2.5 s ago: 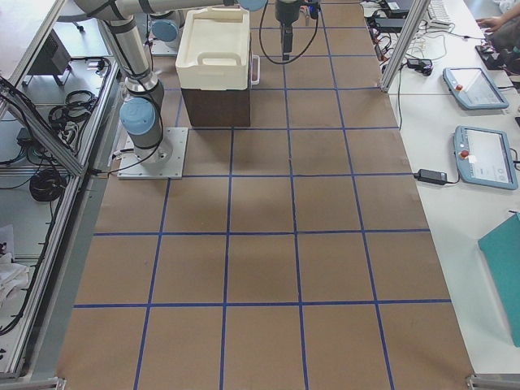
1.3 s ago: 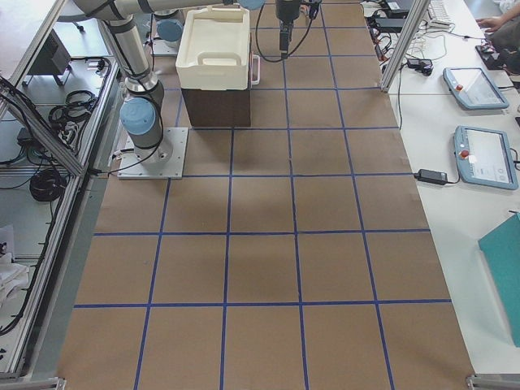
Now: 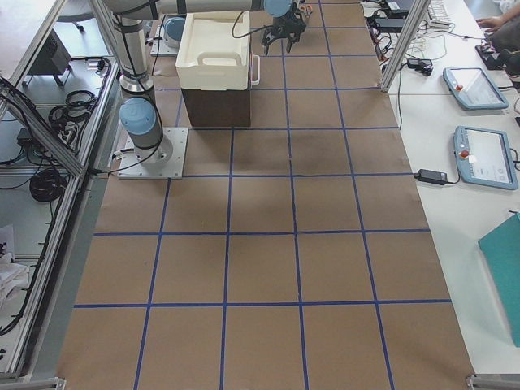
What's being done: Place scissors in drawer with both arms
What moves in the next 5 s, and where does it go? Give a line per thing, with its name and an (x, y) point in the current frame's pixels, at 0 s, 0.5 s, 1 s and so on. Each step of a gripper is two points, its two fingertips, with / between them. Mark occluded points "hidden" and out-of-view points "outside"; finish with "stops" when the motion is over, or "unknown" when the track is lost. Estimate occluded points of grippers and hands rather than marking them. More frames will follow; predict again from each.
orange-handled scissors: (306, 13) (308, 11) (310, 9) (311, 7) (312, 6) (312, 5) (312, 4) (312, 3) hidden hidden hidden
robot's left gripper: (292, 14)/(285, 23) (309, 12)/(295, 17) (315, 15)/(300, 17) (316, 16)/(301, 17) (315, 17)/(301, 18) (313, 17)/(300, 17) (311, 18)/(302, 18) (309, 18)/(304, 19) (309, 16)/(303, 17) (307, 9)/(301, 10) outside
robot's right gripper: (287, 53)/(266, 55) (284, 60)/(264, 59) (281, 66)/(263, 63) (279, 68)/(261, 64) (277, 70)/(259, 66) (275, 72)/(257, 67) (274, 73)/(256, 67) stops

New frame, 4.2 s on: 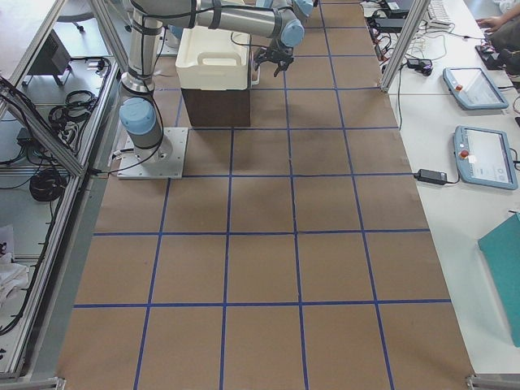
wooden drawer with white handle: (232, 72) (232, 72) (232, 72) (232, 72) (234, 72) (238, 73) (241, 73) (248, 73) (252, 74) (257, 74) (260, 74)
robot's left gripper: (308, 15)/(303, 16) (306, 3)/(299, 3) outside outside stops
robot's right gripper: (274, 76)/(256, 70) (274, 77)/(256, 71) (274, 77)/(256, 71) (272, 78)/(255, 72) (272, 79)/(255, 73) (279, 77)/(261, 74) (283, 76)/(266, 74) (291, 75)/(274, 74) (296, 75)/(278, 74) (299, 75)/(282, 75) (302, 75)/(285, 75)

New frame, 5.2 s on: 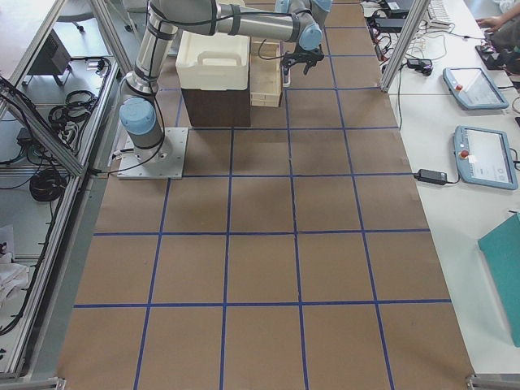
orange-handled scissors: hidden hidden hidden hidden hidden hidden hidden hidden (273, 45) (272, 53) (269, 62)
robot's left gripper: outside outside outside outside outside outside outside (277, 4)/(269, 4) (278, 37)/(271, 36) (276, 59)/(268, 58) (272, 67)/(265, 65)
robot's right gripper: (304, 74)/(286, 75) (306, 75)/(289, 76) (309, 75)/(292, 76) (312, 75)/(295, 77) (313, 75)/(296, 76) (310, 68)/(292, 70) (311, 59)/(293, 62) (316, 61)/(303, 71) (321, 72)/(315, 86) (324, 81)/(322, 96) (322, 79)/(320, 94)

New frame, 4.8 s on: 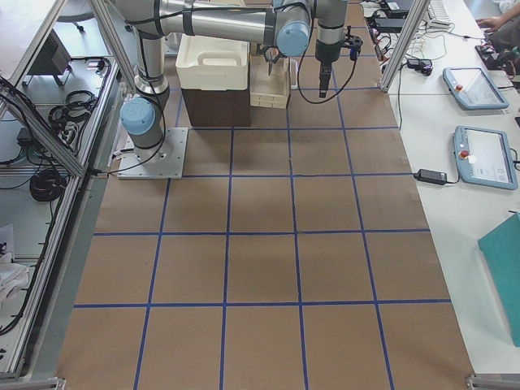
orange-handled scissors: (271, 61) (268, 63) (266, 65) (265, 69) (265, 73) stops
robot's left gripper: (274, 64)/(267, 63) (270, 67)/(263, 66) (268, 67)/(261, 66) (271, 67)/(259, 65) (276, 61)/(258, 58) (284, 36)/(266, 37) (290, 2)/(273, 7) outside outside outside outside
robot's right gripper: (324, 82)/(322, 97) (319, 78)/(317, 94) (318, 76)/(316, 92) (314, 63)/(313, 79) (306, 50)/(306, 66) (304, 49)/(304, 65) (303, 49)/(302, 66) (299, 50)/(299, 65) (297, 53)/(297, 68) stops

